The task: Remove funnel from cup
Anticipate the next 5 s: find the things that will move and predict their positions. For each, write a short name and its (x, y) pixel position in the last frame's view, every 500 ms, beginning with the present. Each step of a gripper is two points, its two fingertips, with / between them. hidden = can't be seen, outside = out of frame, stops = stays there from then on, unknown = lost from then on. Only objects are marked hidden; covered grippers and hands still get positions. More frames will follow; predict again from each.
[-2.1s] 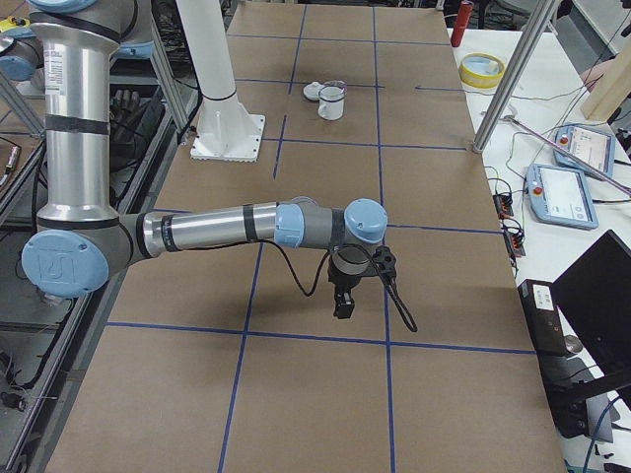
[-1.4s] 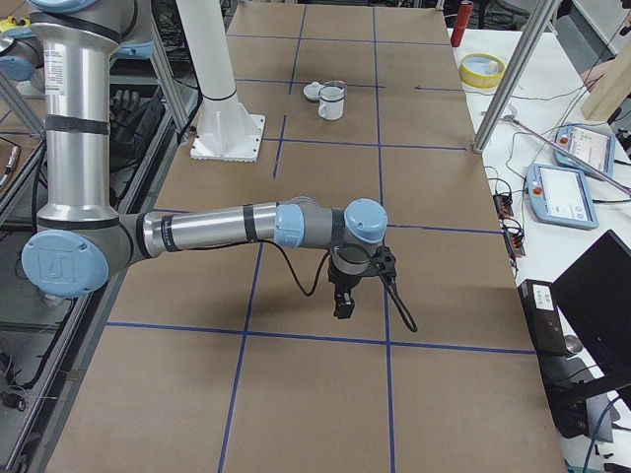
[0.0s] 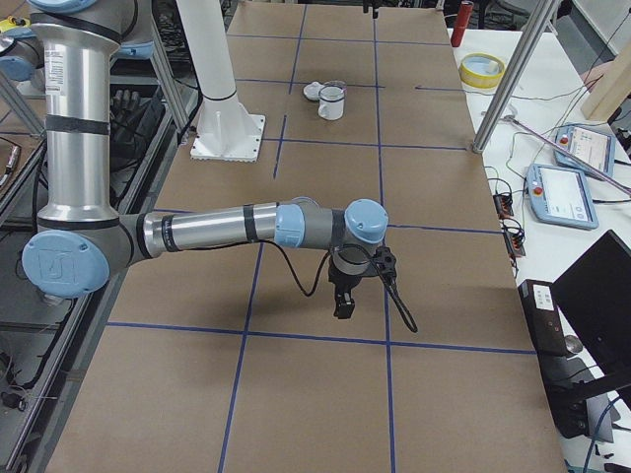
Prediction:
clear funnel: (333, 91) (333, 91) (333, 91) (333, 91) (333, 91) (333, 90) (335, 87) (347, 70) (370, 69) (399, 85) (400, 91)
robot's left gripper: (366, 21)/(375, 26) (357, 54)/(371, 58) (348, 80)/(363, 84) (340, 89)/(356, 94) (339, 94)/(351, 99) (343, 98)/(346, 99) (343, 93)/(344, 94) (353, 74)/(353, 74) (382, 63)/(383, 63) (411, 81)/(411, 81) (410, 87)/(411, 87)

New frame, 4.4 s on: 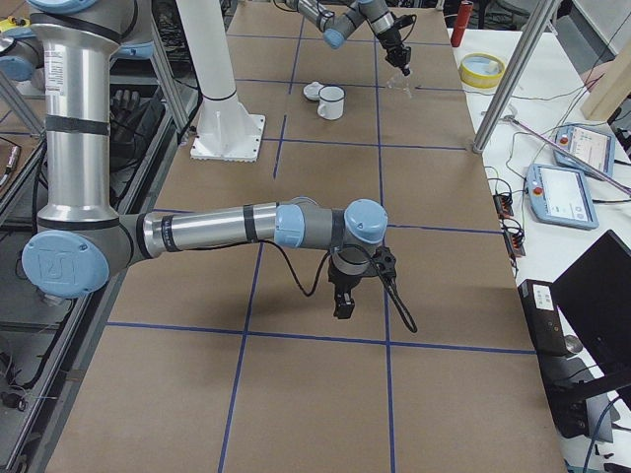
clear funnel: (399, 84) (400, 90) (401, 96) stops
robot's left gripper: (408, 79)/(409, 79) (411, 87)/(411, 86) (406, 91)/(407, 91) (404, 94)/(405, 93) (391, 93)/(400, 89) (356, 76)/(369, 77) (316, 79)/(327, 85) (306, 84)/(315, 91) (308, 86)/(317, 93) (311, 86)/(319, 93) (314, 87)/(320, 92)

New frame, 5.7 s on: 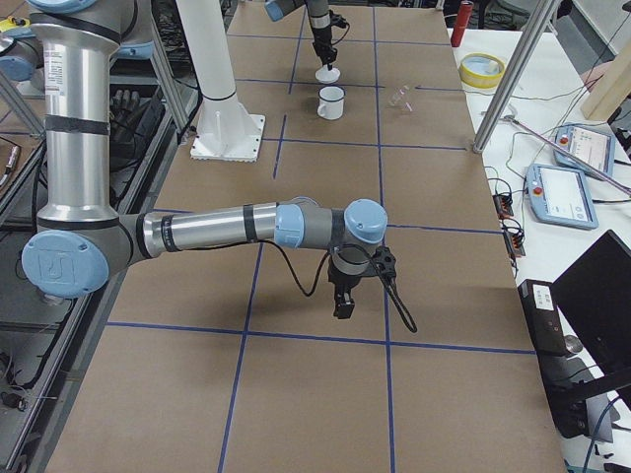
white cup lid: (327, 74) (334, 66) (334, 73) (333, 81) (332, 87) stops
robot's left gripper: (326, 72)/(331, 74) (332, 61)/(337, 64) (332, 76)/(337, 79) (332, 80)/(337, 84) (332, 85)/(337, 88) (332, 86)/(337, 89) (332, 86)/(337, 90) (327, 83)/(338, 91) (339, 66)/(347, 77) (360, 25)/(360, 34) outside/(358, 6)

